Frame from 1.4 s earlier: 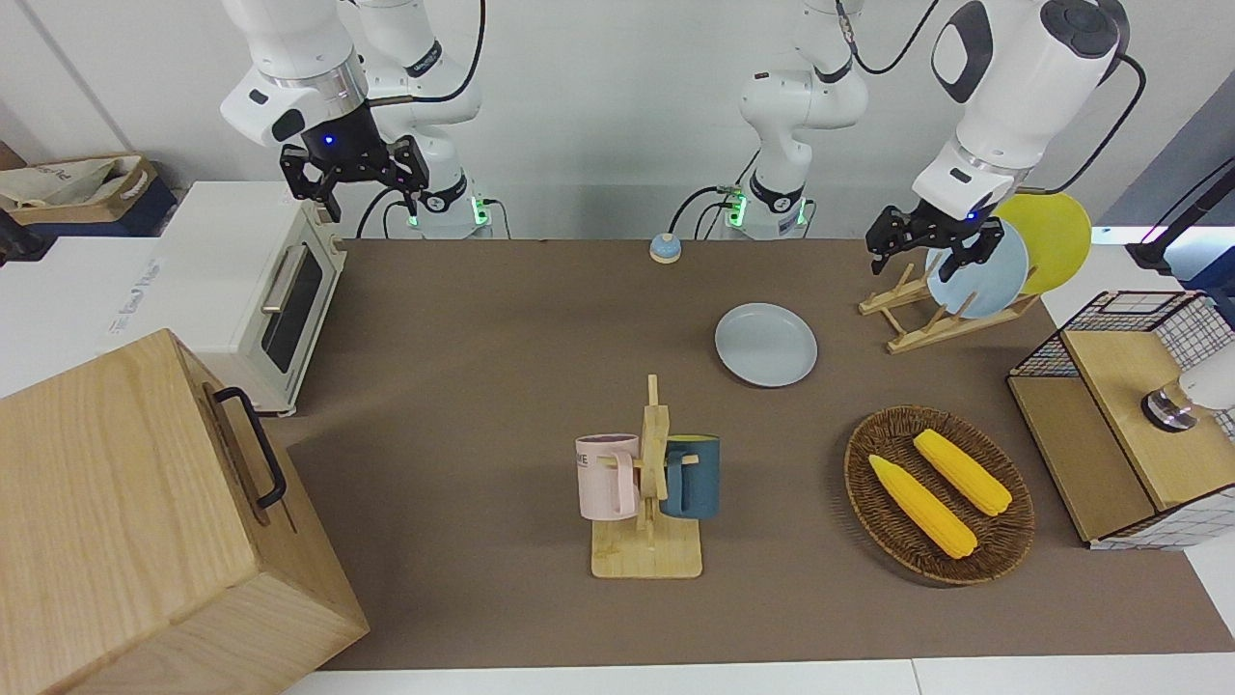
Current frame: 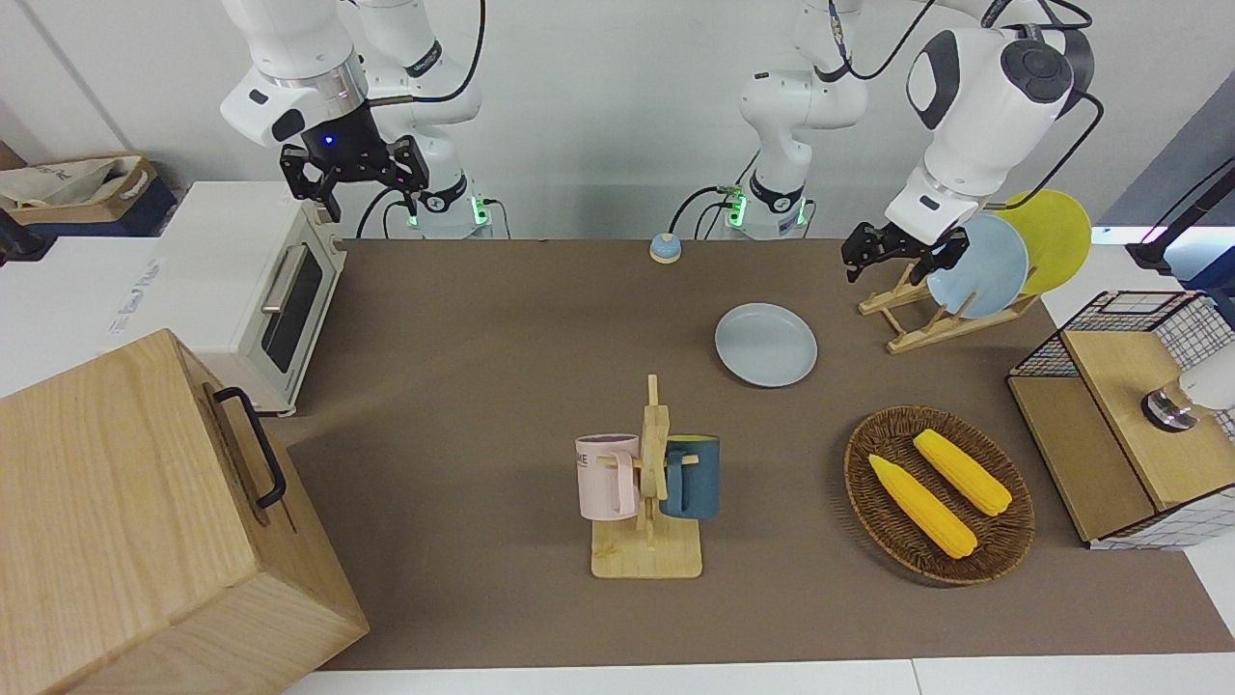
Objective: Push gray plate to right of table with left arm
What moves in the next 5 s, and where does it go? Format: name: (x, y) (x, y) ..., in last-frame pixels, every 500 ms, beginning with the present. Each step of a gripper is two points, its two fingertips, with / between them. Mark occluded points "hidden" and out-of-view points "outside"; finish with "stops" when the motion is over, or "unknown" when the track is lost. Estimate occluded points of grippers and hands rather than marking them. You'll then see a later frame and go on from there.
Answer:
gray plate: (766, 344) (766, 344) (766, 344) (766, 344) (765, 343) (754, 342) (692, 342) (631, 343) (571, 344) (524, 348) (499, 350)
right gripper: (851, 280)/(911, 286) (824, 297)/(880, 301) (800, 313)/(851, 317) (785, 331)/(834, 333) (789, 338)/(817, 342) (795, 342)/(803, 342) (734, 342)/(741, 342) (672, 342)/(680, 342) (613, 342)/(621, 342) (567, 344)/(575, 344) (543, 346)/(562, 346)

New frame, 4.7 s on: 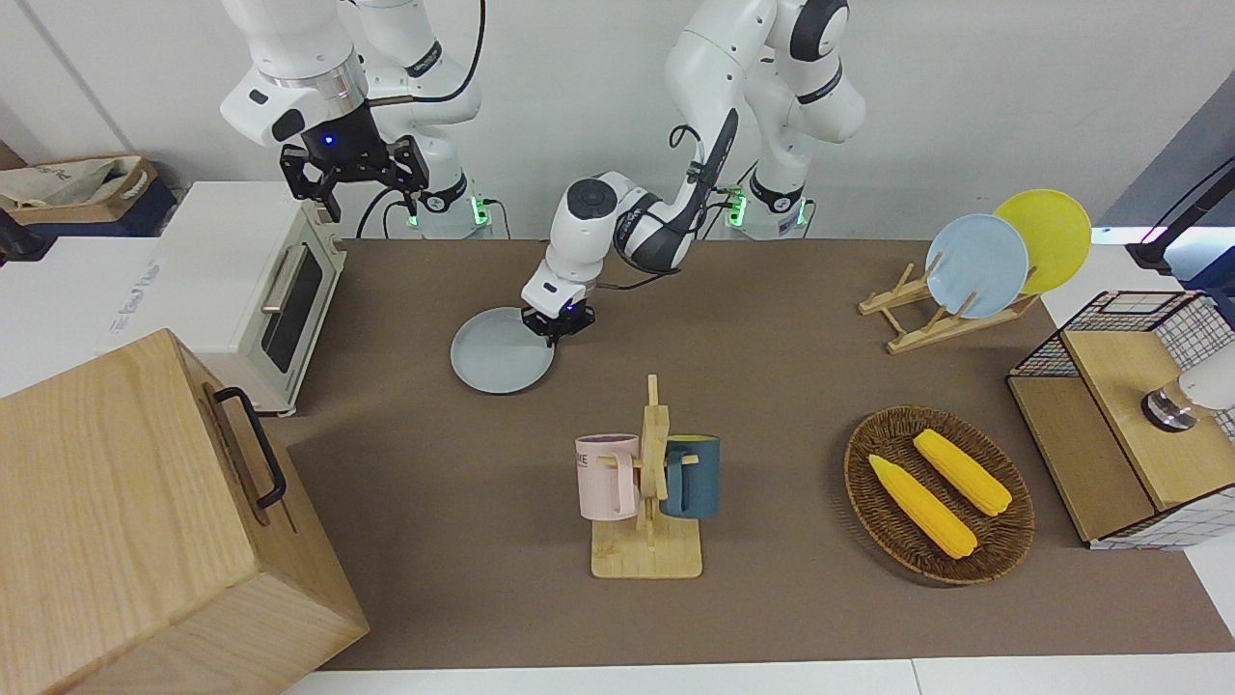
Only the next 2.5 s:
right gripper: (546, 346)/(554, 346) (541, 346)/(569, 346) (535, 346)/(585, 347) (596, 333)/(649, 336) (674, 319)/(729, 324) (761, 299)/(821, 306)

